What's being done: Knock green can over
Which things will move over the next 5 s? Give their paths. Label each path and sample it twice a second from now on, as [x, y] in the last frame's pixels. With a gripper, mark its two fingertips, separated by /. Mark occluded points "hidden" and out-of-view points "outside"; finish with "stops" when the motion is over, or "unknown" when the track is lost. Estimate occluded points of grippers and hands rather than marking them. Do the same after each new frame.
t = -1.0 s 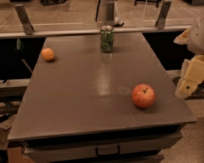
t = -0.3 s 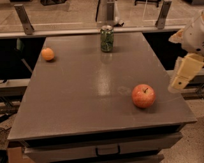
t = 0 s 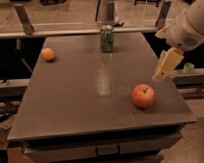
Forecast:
green can: [107, 39] [107, 39] [107, 39] [107, 39] [107, 39] [107, 38] [107, 36] [108, 34] [112, 30] [116, 36] [120, 43]
robot gripper: [156, 79]/[156, 35] [140, 67]/[145, 27] [138, 66]/[145, 26] [123, 60]/[138, 28] [110, 53]/[127, 28] [102, 46]/[118, 27] [101, 40]/[113, 27] [101, 35]/[107, 27] [104, 31]/[108, 25] [109, 39]/[111, 32] [113, 48]/[115, 39]

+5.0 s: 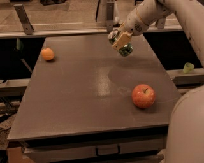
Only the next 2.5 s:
green can: [120, 43] [118, 49] [115, 53] [112, 57] [105, 61] [100, 64]
robot gripper: [113, 48]/[115, 39] [112, 55]/[113, 46] [110, 60]/[111, 50] [110, 64]/[110, 50] [114, 65]/[111, 42] [117, 66]/[111, 37]

